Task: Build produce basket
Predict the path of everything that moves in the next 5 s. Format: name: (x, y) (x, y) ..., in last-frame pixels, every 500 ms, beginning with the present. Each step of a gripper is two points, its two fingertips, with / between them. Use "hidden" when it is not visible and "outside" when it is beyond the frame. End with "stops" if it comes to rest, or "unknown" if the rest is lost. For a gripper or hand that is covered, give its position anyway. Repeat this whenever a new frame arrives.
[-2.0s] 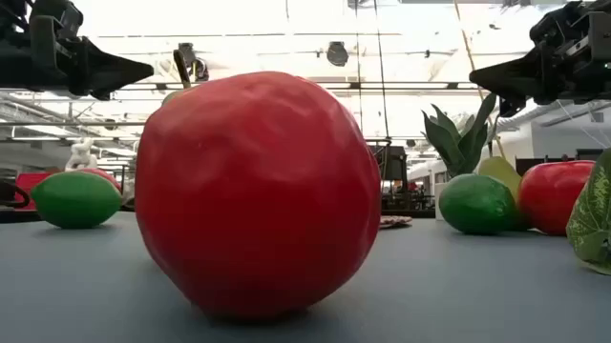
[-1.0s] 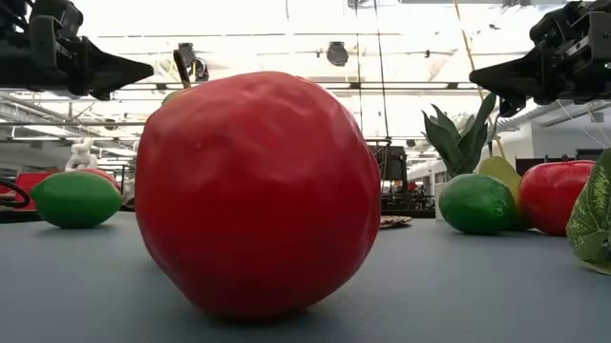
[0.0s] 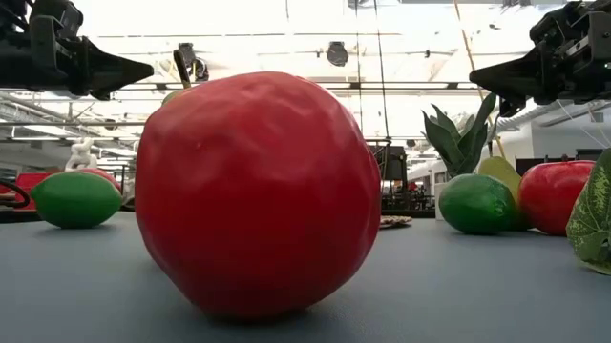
robot's left gripper: (155, 70)/(154, 69) (155, 70)/(154, 69) (155, 70)/(154, 69) (154, 55)/(153, 53) (155, 75)/(156, 75) (151, 105)/(166, 104) (158, 134)/(187, 138) (147, 173)/(179, 177) (153, 184)/(185, 184) (149, 191)/(174, 190) (153, 191)/(177, 190)
robot's right gripper: (474, 82)/(474, 82) (474, 82)/(474, 82) (474, 82)/(474, 82) (474, 58)/(474, 58) (459, 103)/(459, 104) (439, 104)/(446, 119) (435, 112)/(445, 128) (429, 95)/(436, 119) (427, 110)/(441, 137) (426, 112)/(439, 139) (423, 95)/(432, 130)

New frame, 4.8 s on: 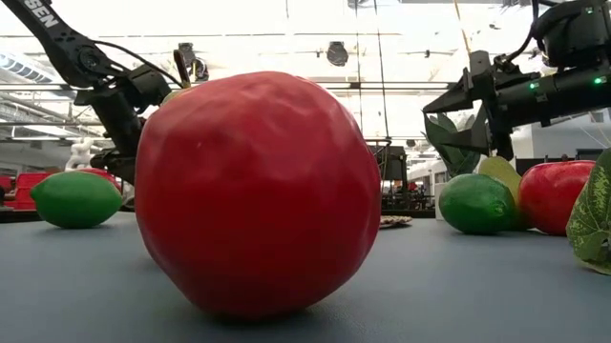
robot's left gripper: (148, 193)/(175, 190) (153, 191)/(176, 191) (153, 190)/(176, 191) (162, 187)/(186, 186) (186, 163)/(207, 157) (244, 72)/(257, 61) (276, 143)/(291, 140) (280, 175)/(295, 175) (273, 138)/(288, 135) (228, 117)/(243, 116) (183, 179)/(201, 178)
robot's right gripper: (425, 111)/(439, 141) (424, 104)/(433, 139) (428, 124)/(439, 157) (435, 155)/(453, 179) (427, 81)/(427, 120) (426, 96)/(430, 133) (425, 104)/(431, 138) (425, 105)/(431, 138) (424, 101)/(429, 134) (424, 79)/(423, 116) (424, 80)/(423, 116)

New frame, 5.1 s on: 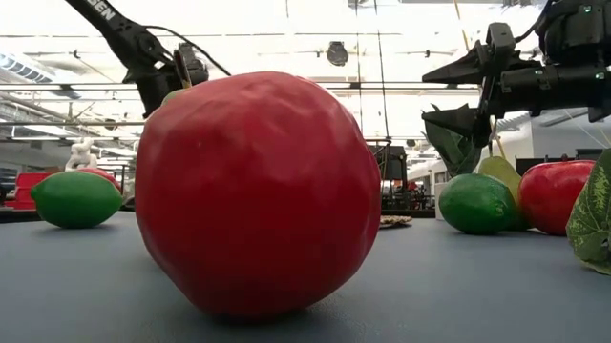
robot's left gripper: (179, 183)/(197, 183) (170, 200)/(188, 201) (170, 206)/(184, 207) (184, 189)/(194, 190) (263, 100)/(271, 95) (283, 150)/(292, 147) (271, 181)/(281, 178) (267, 165)/(280, 160) (223, 104)/(236, 100) (141, 149)/(162, 150) (99, 155)/(137, 163)

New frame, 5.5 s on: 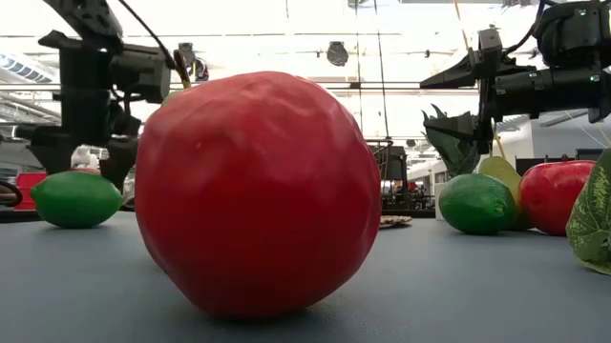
round red fruit: (94, 192) (96, 190) (105, 181) (176, 114) hidden hidden hidden hidden hidden hidden hidden
robot's left gripper: (66, 195)/(113, 205) (81, 202)/(116, 209) (105, 188)/(133, 194) (192, 107)/(212, 103) (257, 108)/(278, 98) (304, 119)/(324, 111) (322, 168)/(345, 165) (319, 191)/(341, 191) (318, 192)/(342, 193) (315, 131)/(337, 134) (251, 80)/(270, 92)
robot's right gripper: (421, 87)/(425, 124) (421, 87)/(425, 124) (421, 87)/(425, 124) (421, 86)/(425, 123) (421, 88)/(425, 124) (421, 88)/(426, 122) (421, 87)/(426, 122) (421, 89)/(426, 124) (421, 90)/(426, 125) (420, 98)/(427, 131) (420, 112)/(429, 142)

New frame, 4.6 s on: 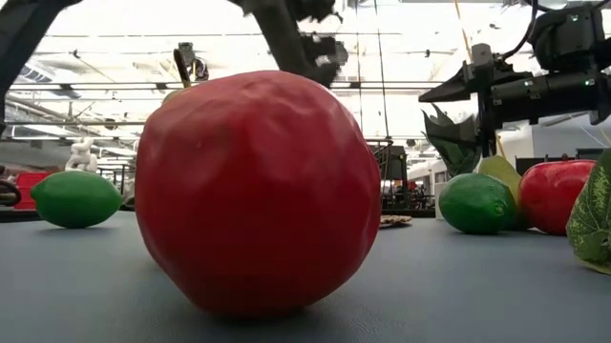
green lime: (76, 200) (76, 200) (76, 200) (78, 200) (86, 200) (109, 192) (152, 145) (206, 92) (243, 90) hidden hidden
robot's left gripper: (309, 111)/(330, 115) (226, 90)/(246, 100) (118, 153)/(118, 146) (47, 192)/(32, 196) (77, 209)/(67, 212) (86, 209)/(81, 211) (146, 161)/(146, 158) (213, 73)/(220, 66) (262, 127)/(271, 122) (256, 173)/(264, 169) (254, 182)/(264, 178)
robot's right gripper: (420, 103)/(428, 134) (420, 112)/(430, 142) (420, 109)/(429, 140) (419, 107)/(429, 139) (419, 105)/(428, 138) (419, 105)/(428, 138) (419, 103)/(427, 137) (420, 89)/(424, 126) (424, 63)/(420, 105) stops

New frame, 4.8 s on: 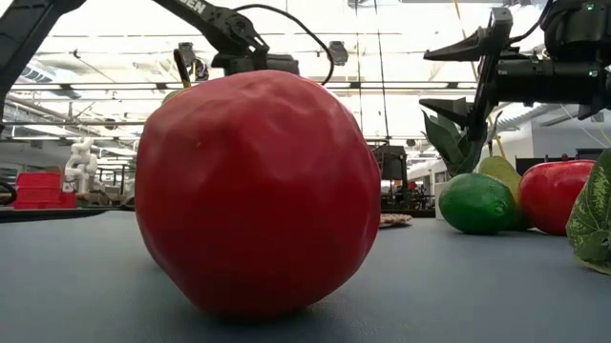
yellow-green pear: (503, 194) (503, 194) (503, 194) (503, 194) (503, 194) (503, 194) (503, 194) (503, 194) (503, 194) (503, 194) (516, 193)
robot's left gripper: (252, 181)/(260, 178) (254, 182)/(263, 179) (261, 176)/(269, 175) (269, 117)/(280, 111) (263, 83)/(266, 72) (252, 87)/(253, 77) (247, 100)/(247, 91) (246, 103)/(246, 94) (240, 111)/(239, 98) (238, 119)/(241, 111) (221, 148)/(228, 144)
robot's right gripper: (424, 61)/(420, 103) (424, 61)/(420, 103) (424, 62)/(420, 103) (422, 81)/(421, 118) (408, 87)/(412, 118) (402, 64)/(417, 95) (389, 82)/(408, 113) (406, 105)/(425, 125) (438, 122)/(455, 133) (426, 137)/(441, 149) (426, 177)/(444, 192)

